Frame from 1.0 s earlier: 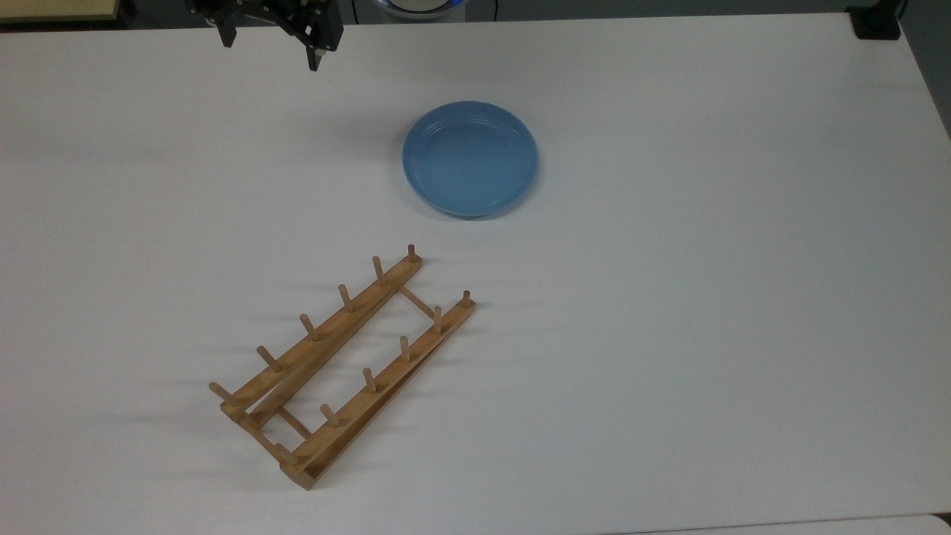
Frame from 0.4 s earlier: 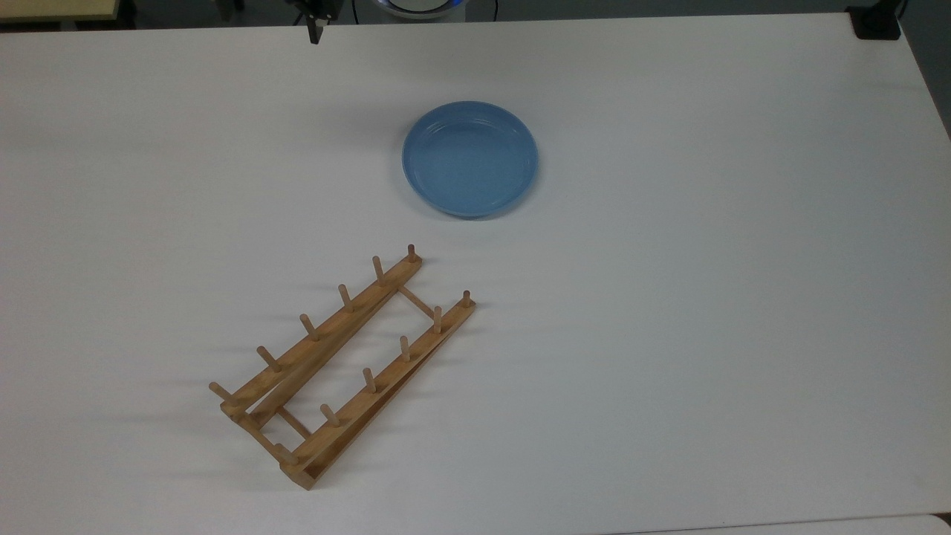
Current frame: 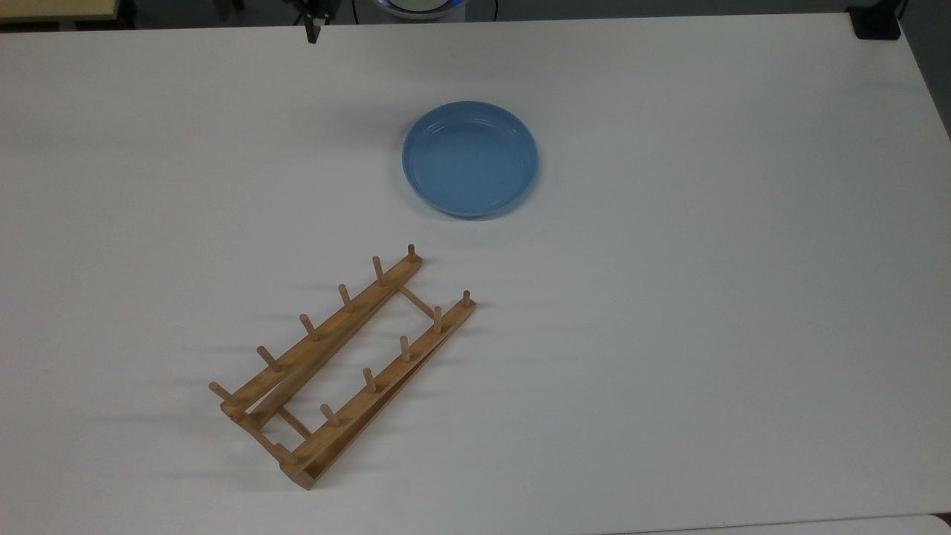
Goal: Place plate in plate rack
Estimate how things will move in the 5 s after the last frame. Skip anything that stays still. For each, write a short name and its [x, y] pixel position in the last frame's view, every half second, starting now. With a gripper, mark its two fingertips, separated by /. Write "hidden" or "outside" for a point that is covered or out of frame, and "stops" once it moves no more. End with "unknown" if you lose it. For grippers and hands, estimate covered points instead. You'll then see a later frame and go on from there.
gripper: [231, 19]/[311, 40] [232, 20]/[313, 40] [234, 22]/[314, 41] [250, 43]/[328, 57] [301, 101]/[375, 100] [348, 164]/[410, 147] [387, 183]/[434, 164] [401, 201]/[437, 185] [416, 195]/[424, 191] [419, 192]/[422, 191] [416, 185]/[419, 184]

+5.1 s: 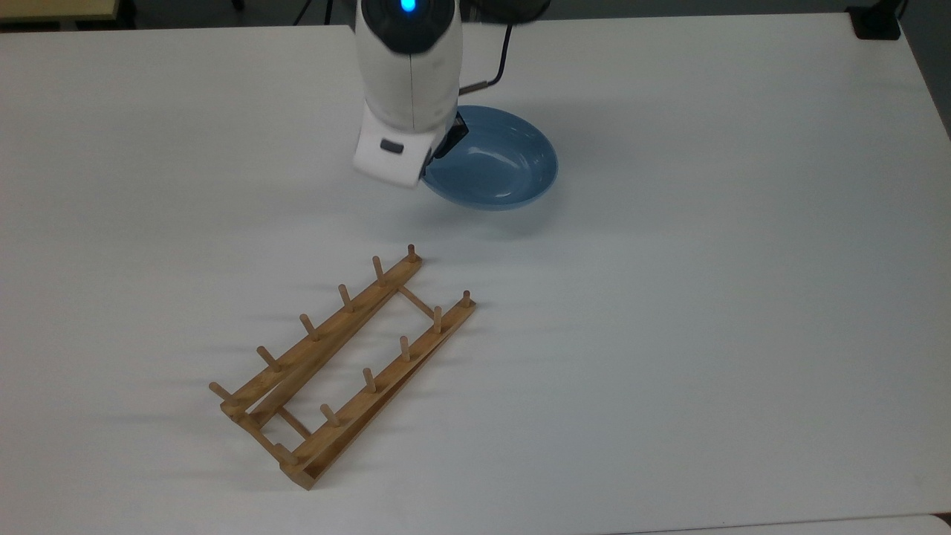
blue plate: [489, 158] [472, 224] [434, 302] [358, 330] [283, 338] [286, 353] [292, 354] [297, 355] stops
gripper: [414, 178]/[418, 177] [396, 229]/[400, 229] [342, 268]/[347, 268] [266, 274]/[272, 275] [183, 272]/[188, 274] [192, 298]/[197, 300] [206, 303]/[211, 304] [213, 304]/[219, 305] [188, 290]/[249, 309] [188, 264]/[276, 298] [337, 182]/[410, 214]

